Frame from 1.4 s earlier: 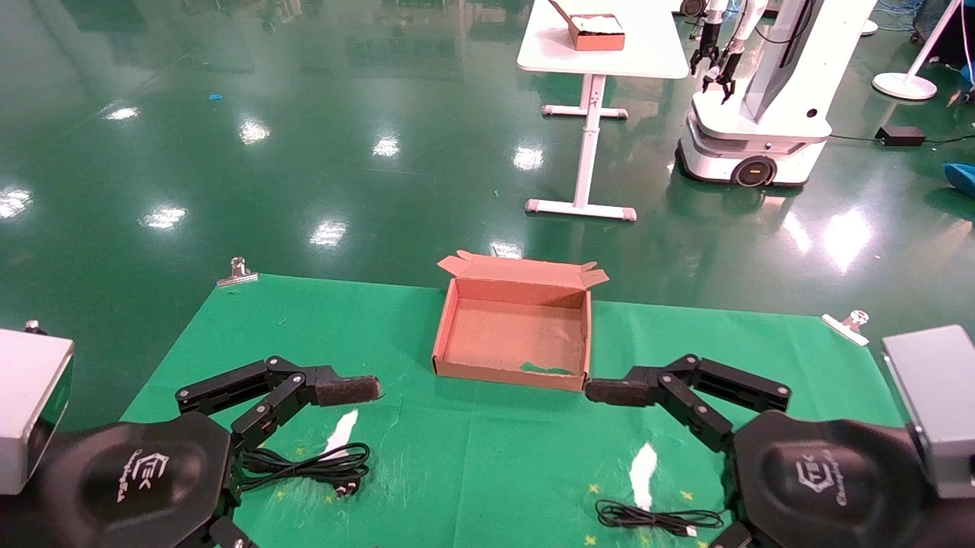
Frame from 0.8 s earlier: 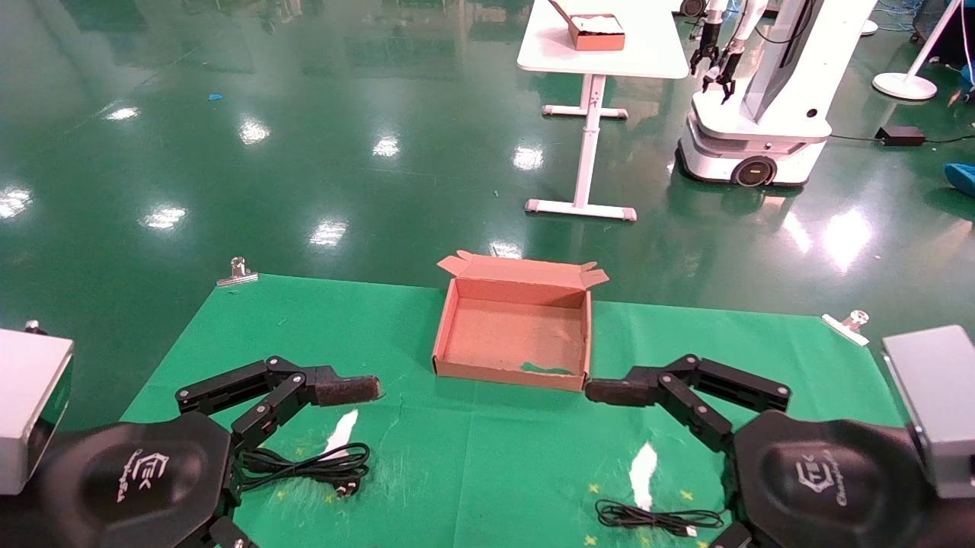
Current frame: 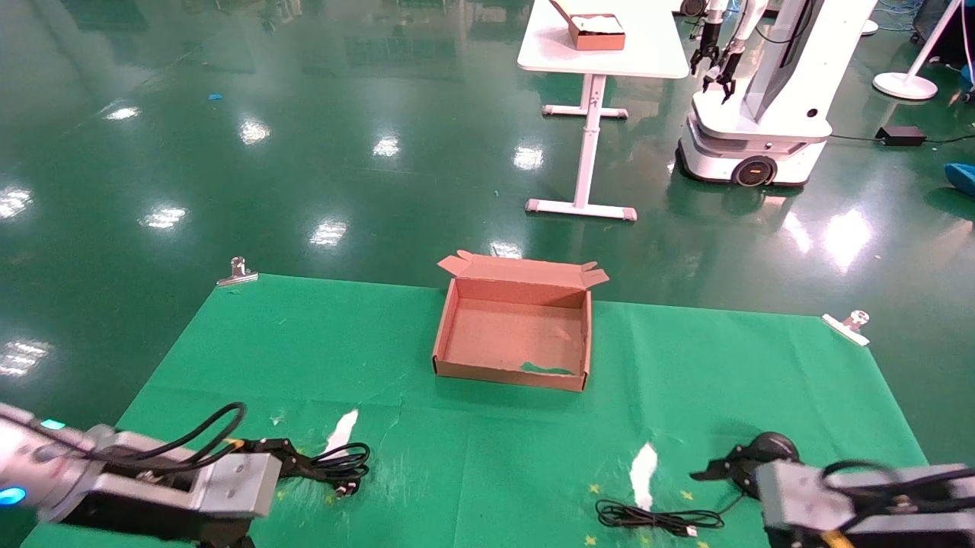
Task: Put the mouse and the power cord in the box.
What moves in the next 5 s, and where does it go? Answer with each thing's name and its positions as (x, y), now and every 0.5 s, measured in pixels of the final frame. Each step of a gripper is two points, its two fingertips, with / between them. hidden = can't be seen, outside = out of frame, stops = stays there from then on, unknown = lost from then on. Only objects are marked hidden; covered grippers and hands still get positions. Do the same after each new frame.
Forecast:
black bundled power cord: (302, 467) (302, 467) (302, 467) (302, 467) (302, 469) (304, 456) (351, 316) (400, 236) (428, 251) (473, 279) (543, 295)
black wired mouse: (765, 463) (765, 463) (765, 463) (765, 463) (765, 463) (751, 466) (646, 371) (559, 312) (523, 321) (494, 328) (494, 328)
robot's left gripper: outside/(331, 474) (291, 500)/(306, 438) (279, 493)/(296, 434) (281, 491)/(296, 438) (289, 480)/(297, 449) (295, 465)/(298, 454) (349, 333)/(346, 326) (386, 185)/(382, 178) (389, 251)/(386, 244) (459, 296)/(458, 289) (521, 306)/(521, 298)
robot's right gripper: outside/(684, 472) (686, 532)/(677, 465) (679, 522)/(671, 458) (676, 517)/(669, 461) (670, 506)/(666, 473) (668, 475)/(668, 465) (668, 309)/(669, 305) (551, 272)/(552, 269) (542, 296)/(543, 293) (634, 240)/(641, 226) (753, 176)/(778, 126)

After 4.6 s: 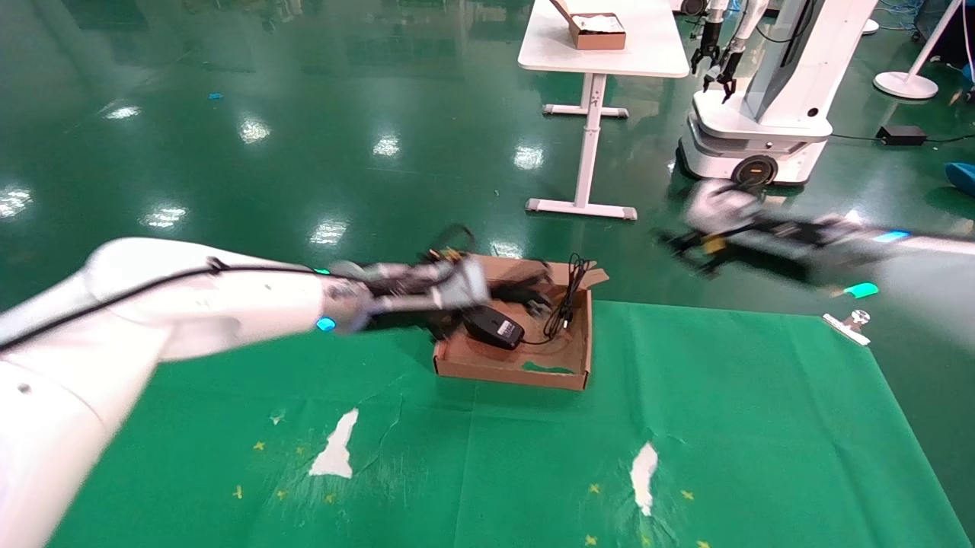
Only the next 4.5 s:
black bundled power cord: (495, 294) (554, 295) (547, 266) (535, 296) (523, 326) stops
robot's left gripper: (474, 306)/(474, 298) (525, 294)/(525, 287) (527, 277)/(526, 267) (529, 335)/(522, 311) (519, 382)/(498, 331) (474, 421)/(450, 345) (389, 513)/(382, 392) outside/(361, 414) (365, 546)/(364, 410) (366, 545)/(365, 409)
robot's right gripper: (658, 221)/(667, 203) (769, 169)/(800, 112) (784, 144)/(828, 58) (748, 174)/(790, 88) (698, 234)/(734, 150) (649, 325)/(675, 234) (605, 469)/(617, 352) (592, 543)/(598, 405) (595, 527)/(602, 394) (595, 522)/(603, 391)

